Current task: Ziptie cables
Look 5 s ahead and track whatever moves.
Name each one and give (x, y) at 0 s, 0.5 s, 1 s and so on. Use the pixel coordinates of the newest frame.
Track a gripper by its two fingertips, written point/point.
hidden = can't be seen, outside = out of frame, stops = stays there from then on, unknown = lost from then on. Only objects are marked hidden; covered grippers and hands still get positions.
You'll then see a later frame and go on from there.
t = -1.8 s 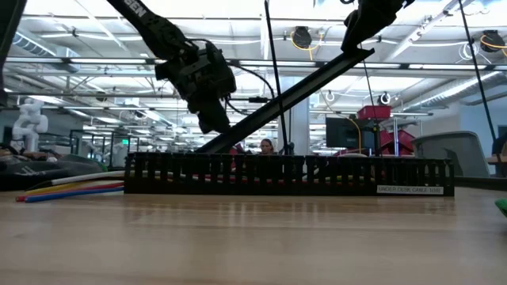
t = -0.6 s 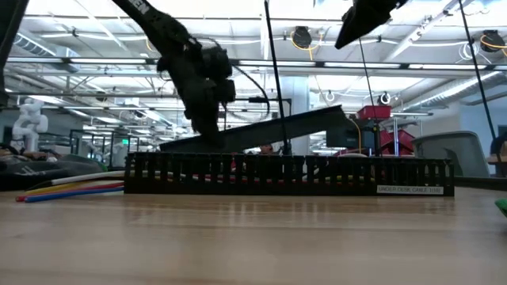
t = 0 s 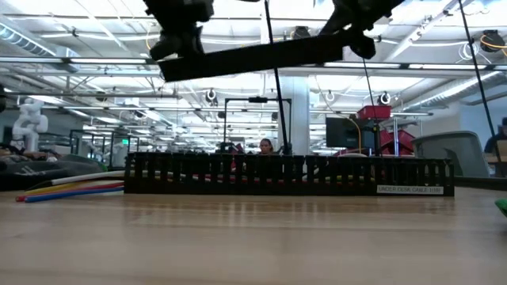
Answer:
long black duct cover: (252, 58) (263, 96) (277, 95) (292, 94) (304, 89) (306, 74) (310, 69) (323, 74) (336, 77) (338, 80) (338, 94)
robot's left gripper: (205, 68)/(205, 69) (211, 95)/(210, 96) (223, 85)/(222, 86) (240, 97)/(240, 98) (254, 92)/(253, 94) (257, 82)/(257, 83) (261, 81)/(261, 83) (269, 83)/(269, 85) (274, 94)/(274, 96) (273, 99)/(272, 100) (272, 102)/(272, 103)
robot's right gripper: (316, 41)/(321, 51) (313, 75)/(317, 90) (298, 71)/(301, 84) (300, 54)/(304, 67) (291, 79)/(298, 89) (282, 75)/(291, 91) (276, 73)/(285, 89) (291, 79)/(298, 95) (301, 79)/(309, 97) (302, 73)/(310, 93) (304, 74)/(311, 93)

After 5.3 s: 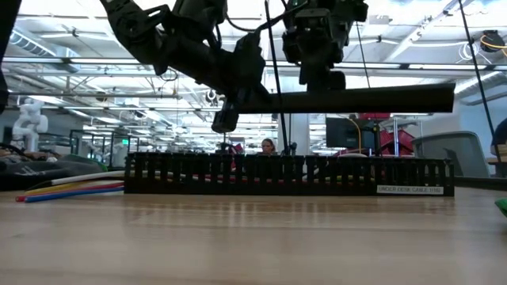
long black duct cover: (338, 101) (335, 101) (338, 92) (341, 84) (341, 83) (340, 84) (339, 88) (339, 91) (341, 91) (339, 92) (336, 92)
robot's left gripper: (273, 102)/(273, 103) (272, 101)/(272, 103) (277, 91)/(277, 92) (277, 91)/(277, 92) (278, 90)/(277, 92) (277, 90)/(277, 92) (277, 91)/(277, 92) (279, 87)/(278, 89) stops
robot's right gripper: (302, 84)/(309, 102) (303, 96)/(310, 108) (304, 61)/(307, 80) (302, 71)/(308, 91) (301, 80)/(310, 100) (303, 83)/(309, 97) (304, 85)/(308, 95) (304, 83)/(308, 93) (305, 82)/(307, 90) (305, 81)/(307, 92) (303, 83)/(307, 95)

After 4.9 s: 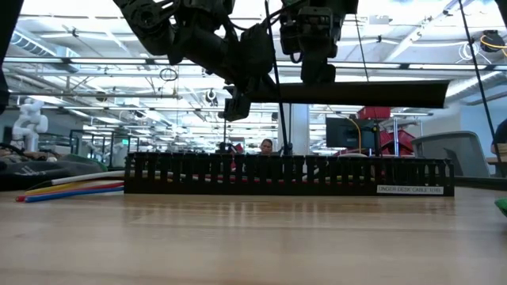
long black duct cover: (337, 93) (337, 91) (340, 89) (344, 88) (344, 90) (343, 92) (340, 79) (338, 68) (339, 67) (343, 77) (346, 84)
robot's left gripper: (278, 86)/(278, 88) (279, 84)/(278, 85) (283, 80)/(282, 82) (284, 79)/(284, 80) (284, 79)/(284, 80) (283, 82)/(283, 83) (283, 79)/(283, 80) (283, 65)/(283, 66) (286, 75)/(286, 76) (285, 86)/(285, 88) (287, 84)/(287, 85)
robot's right gripper: (304, 82)/(306, 94) (305, 83)/(307, 94) (308, 80)/(311, 96) (312, 81)/(314, 95) (312, 82)/(314, 98) (311, 83)/(313, 100) (312, 71)/(313, 94) (319, 83)/(320, 102) (311, 75)/(312, 94) (317, 70)/(317, 90) (314, 70)/(316, 93)

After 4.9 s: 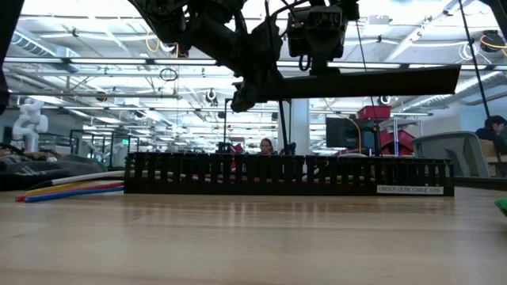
long black duct cover: (346, 85) (344, 79) (347, 76) (349, 76) (349, 77) (347, 80) (347, 82) (347, 84) (350, 87) (355, 90) (378, 99)
robot's left gripper: (287, 84)/(287, 85) (286, 81)/(286, 82) (288, 79)/(288, 80) (288, 80)/(288, 81) (288, 80)/(288, 81) (288, 77)/(288, 82) (285, 78)/(284, 83) (271, 67)/(271, 71) (244, 74)/(243, 77) (200, 83)/(200, 83) (163, 73)/(163, 69)
robot's right gripper: (314, 70)/(315, 93) (318, 80)/(321, 99) (314, 71)/(316, 94) (318, 72)/(320, 93) (319, 73)/(320, 92) (320, 73)/(321, 92) (322, 74)/(322, 91) (323, 77)/(324, 93) (326, 80)/(328, 95) (330, 81)/(330, 96) (360, 79)/(351, 95)

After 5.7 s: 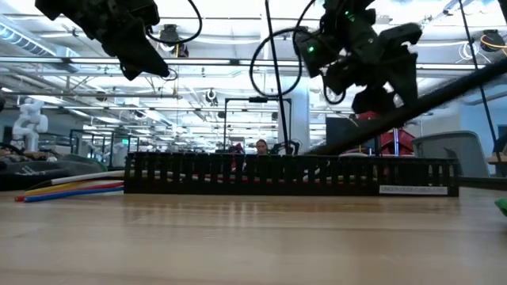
long black duct cover: (410, 111) (394, 103) (350, 100) (329, 82) (323, 77) (325, 77) (332, 77) (339, 78) (342, 65) (355, 56) (377, 74)
black slotted cable duct: (292, 175) (298, 176) (298, 176) (298, 176) (298, 176) (292, 176) (263, 176) (234, 176) (237, 175) stops
bundle of multicolored cables: (205, 179) (208, 179) (208, 179) (208, 179) (207, 179) (200, 179) (171, 179) (143, 179) (147, 179) (158, 178) (165, 177)
black zip tie: (279, 87) (281, 87) (281, 87) (281, 87) (281, 87) (275, 87) (245, 85) (215, 83) (217, 84) (219, 88) (219, 91)
robot's left gripper: (167, 73)/(166, 69) (171, 71)/(170, 66) (188, 65)/(187, 60) (191, 131)/(189, 128) (188, 153)/(183, 150) (168, 191)/(164, 191) (95, 191)/(89, 191) (122, 178)/(118, 178) (139, 168)/(136, 167) (142, 167)/(140, 167) (150, 152)/(149, 151)
robot's right gripper: (418, 109)/(406, 124) (393, 103)/(384, 117) (338, 103)/(335, 112) (310, 78)/(312, 85) (311, 74)/(312, 81) (311, 74)/(312, 81) (316, 75)/(317, 82) (327, 76)/(326, 84) (335, 63)/(331, 76) (333, 40)/(328, 58) (387, 70)/(374, 90)

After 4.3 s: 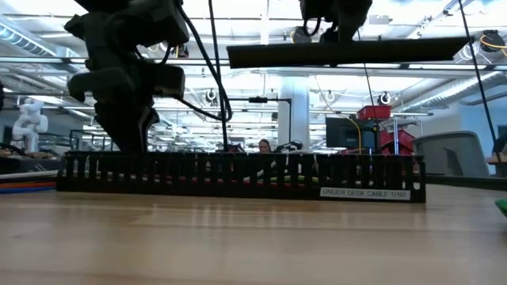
long black duct cover: (346, 53) (368, 61) (387, 87) (396, 96) (403, 130) (399, 144) (394, 147) (388, 146) (396, 152) (397, 153) (393, 148)
bundle of multicolored cables: (154, 178) (165, 177) stops
black zip tie: (219, 86) (218, 90) (220, 92) (221, 96) (223, 100) stops
robot's left gripper: (143, 167)/(141, 167) (150, 154)/(149, 154) (144, 151)/(143, 150) (140, 151)/(140, 150) (141, 151)/(140, 150) (141, 151)/(140, 150) (141, 151)/(140, 150) (142, 151)/(141, 150) (150, 148)/(149, 147) (155, 145)/(155, 144) (162, 141)/(161, 139)
robot's right gripper: (342, 48)/(335, 65) (355, 56)/(347, 76) (393, 87)/(382, 105) (412, 97)/(402, 111) (400, 129)/(389, 134) (404, 148)/(388, 150) (388, 147)/(376, 149) (396, 149)/(383, 150) (408, 161)/(394, 161) (402, 158)/(387, 158) (403, 150)/(388, 154)

